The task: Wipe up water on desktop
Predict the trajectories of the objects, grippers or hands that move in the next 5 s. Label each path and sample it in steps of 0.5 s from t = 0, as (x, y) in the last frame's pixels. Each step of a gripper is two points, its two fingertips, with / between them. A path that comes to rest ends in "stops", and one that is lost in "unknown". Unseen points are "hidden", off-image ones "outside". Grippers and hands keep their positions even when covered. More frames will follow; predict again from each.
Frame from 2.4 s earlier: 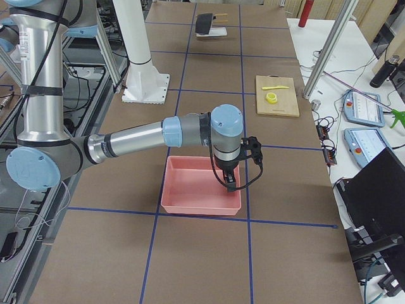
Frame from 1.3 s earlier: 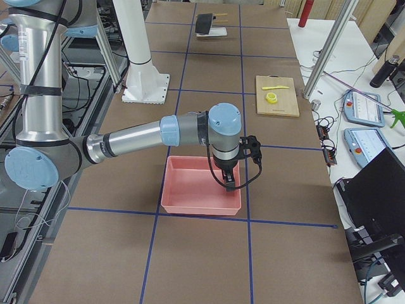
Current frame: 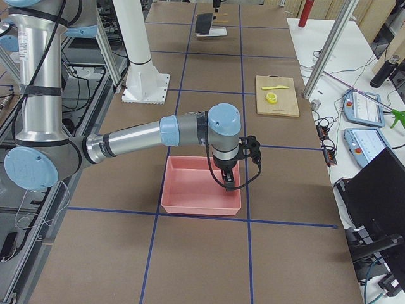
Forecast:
dark gray cloth: (204, 23) (204, 23) (204, 23) (204, 23) (204, 23) (206, 23) (207, 23) (215, 29) (220, 38) (223, 48) (226, 59)
robot's left gripper: (214, 10)/(216, 14) (210, 13)/(212, 17) (209, 14)/(211, 18) (210, 16)/(210, 18) (210, 17)/(210, 17) (210, 17)/(210, 17) (211, 16)/(211, 16) (221, 19)/(221, 19) (222, 35)/(222, 35) (224, 46)/(224, 46) (228, 51)/(228, 51)
robot's right gripper: (224, 166)/(229, 188) (224, 166)/(229, 188) (223, 166)/(228, 188) (223, 165)/(228, 187) (223, 165)/(229, 187) (224, 163)/(229, 184) (225, 160)/(230, 181) (225, 151)/(232, 172) (225, 133)/(230, 152) (228, 110)/(230, 127) (225, 91)/(225, 106)

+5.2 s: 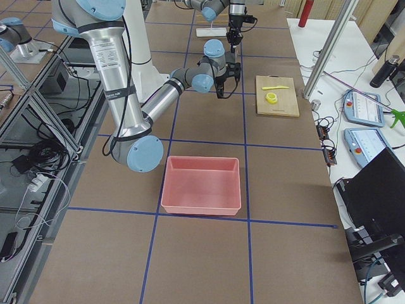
dark gray cloth: (227, 65) (227, 70) (226, 75) (225, 76) (224, 75) (224, 73) (223, 73) (219, 79) (210, 92) (201, 105) (200, 107)
robot's left gripper: (232, 54)/(232, 54) (236, 61)/(236, 61) (233, 64)/(233, 64) (230, 65)/(231, 65) (230, 64)/(230, 64) (230, 64)/(230, 64) (229, 64)/(231, 64) (227, 59)/(238, 60) (234, 46)/(245, 45) (235, 43)/(247, 42) (235, 42)/(247, 41)
robot's right gripper: (223, 83)/(222, 98) (218, 71)/(219, 85) (217, 64)/(220, 78) (218, 64)/(221, 76) (219, 66)/(221, 74) (220, 69)/(220, 70) (219, 68)/(219, 68) (216, 71)/(216, 72) (204, 82)/(204, 83) (197, 100)/(197, 101) (198, 124)/(198, 124)

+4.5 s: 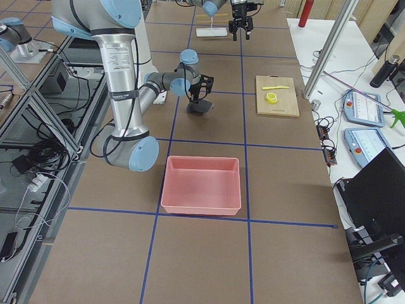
dark gray cloth: (200, 106) (200, 107) (201, 107) (201, 104) (201, 103) (200, 108) (199, 113) (197, 98) (202, 109) (208, 123) (211, 140)
robot's left gripper: (235, 43)/(247, 42) (235, 42)/(247, 41) (239, 34)/(250, 33) (243, 21)/(250, 22) (242, 9)/(245, 12) (241, 1)/(242, 5) outside/(239, 2) outside/(239, 1) outside stops
robot's right gripper: (197, 103)/(197, 103) (198, 124)/(198, 125) (199, 107)/(199, 108) (198, 89)/(198, 89) (200, 108)/(200, 108) (200, 129)/(200, 129) (197, 106)/(197, 106) (196, 89)/(196, 89) (195, 111)/(195, 112) (203, 119)/(202, 120) (210, 135)/(210, 136)

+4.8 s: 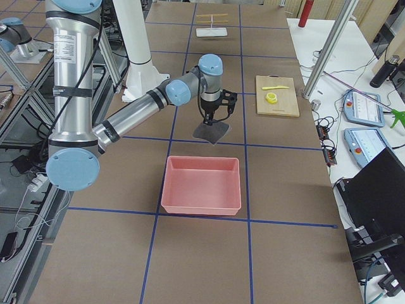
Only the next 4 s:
dark gray cloth: (211, 132) (210, 154) (209, 177) (208, 196) stops
robot's right gripper: (210, 125)/(210, 125) (209, 161)/(209, 162) (206, 167)/(207, 180) (208, 162)/(209, 182) (209, 165)/(209, 184) (208, 171)/(209, 191) (207, 176)/(208, 197) stops

